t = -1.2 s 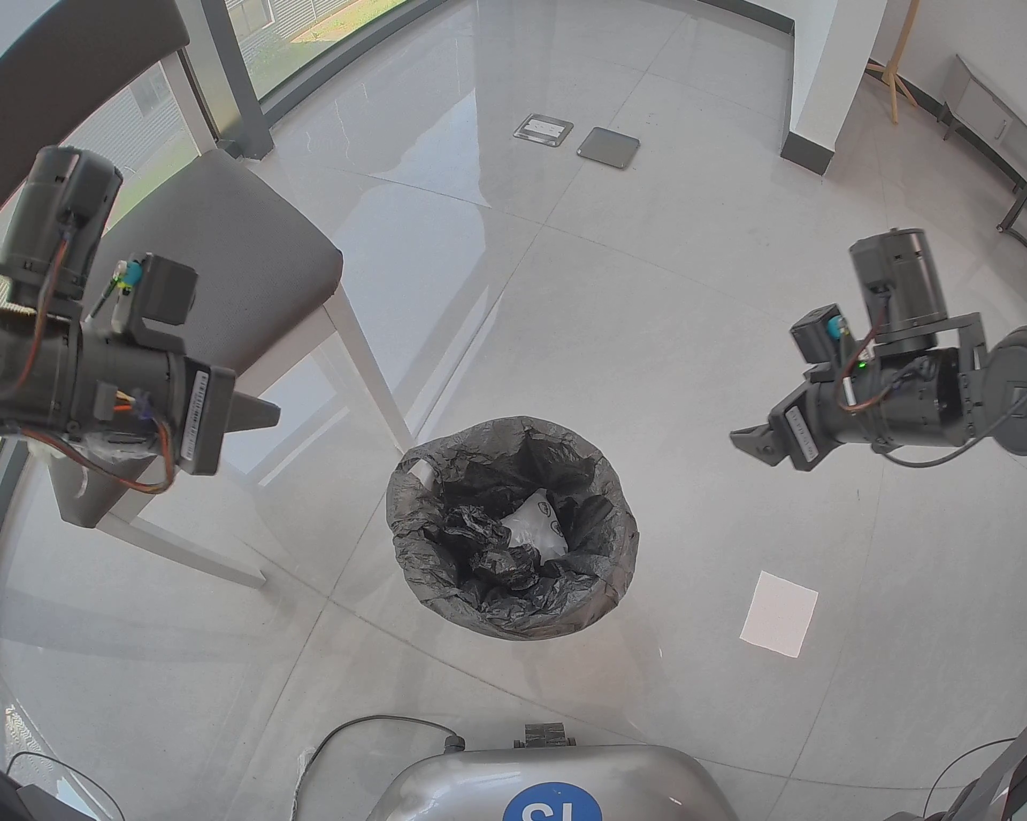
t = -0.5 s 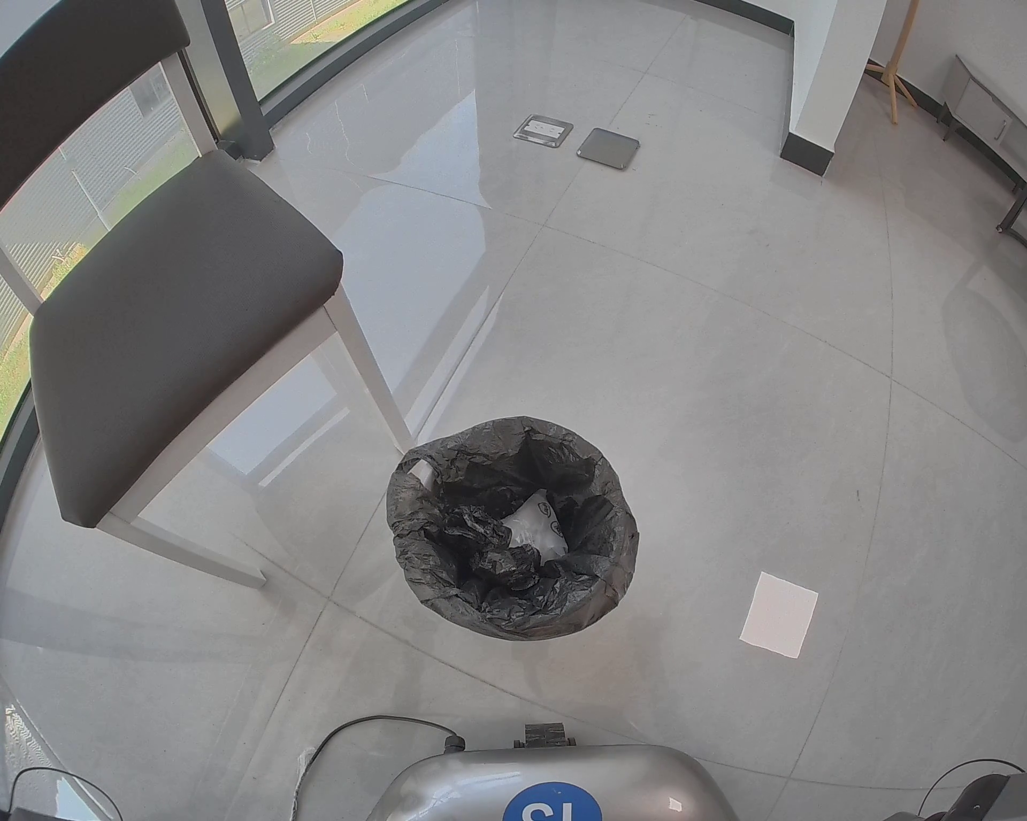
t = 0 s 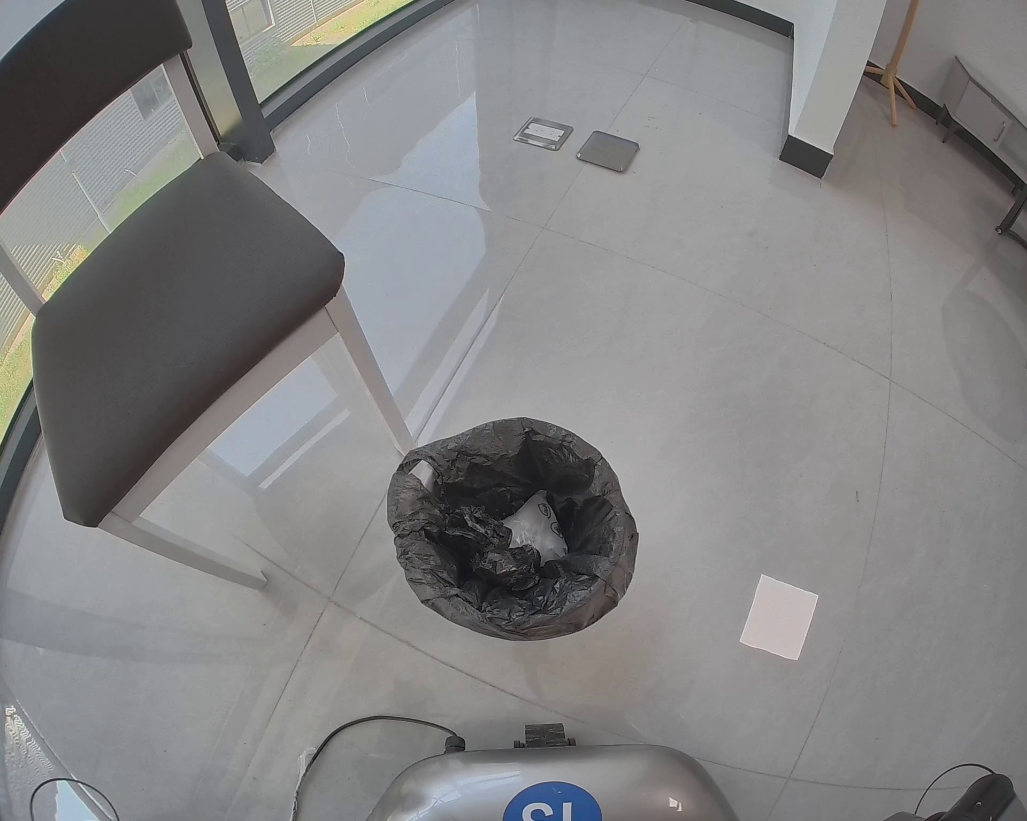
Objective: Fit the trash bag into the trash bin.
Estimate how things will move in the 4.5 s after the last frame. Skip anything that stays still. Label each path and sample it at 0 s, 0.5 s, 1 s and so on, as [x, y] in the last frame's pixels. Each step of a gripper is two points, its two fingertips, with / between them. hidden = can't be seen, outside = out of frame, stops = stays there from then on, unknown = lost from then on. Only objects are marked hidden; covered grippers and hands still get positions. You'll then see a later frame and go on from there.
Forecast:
robot's left gripper: outside outside [1, 680]/[4, 681] [64, 696]/[67, 697] stops
robot's right gripper: outside outside [988, 672]/outside [976, 684]/outside [959, 703]/[1012, 653] [963, 695]/[1017, 652] stops

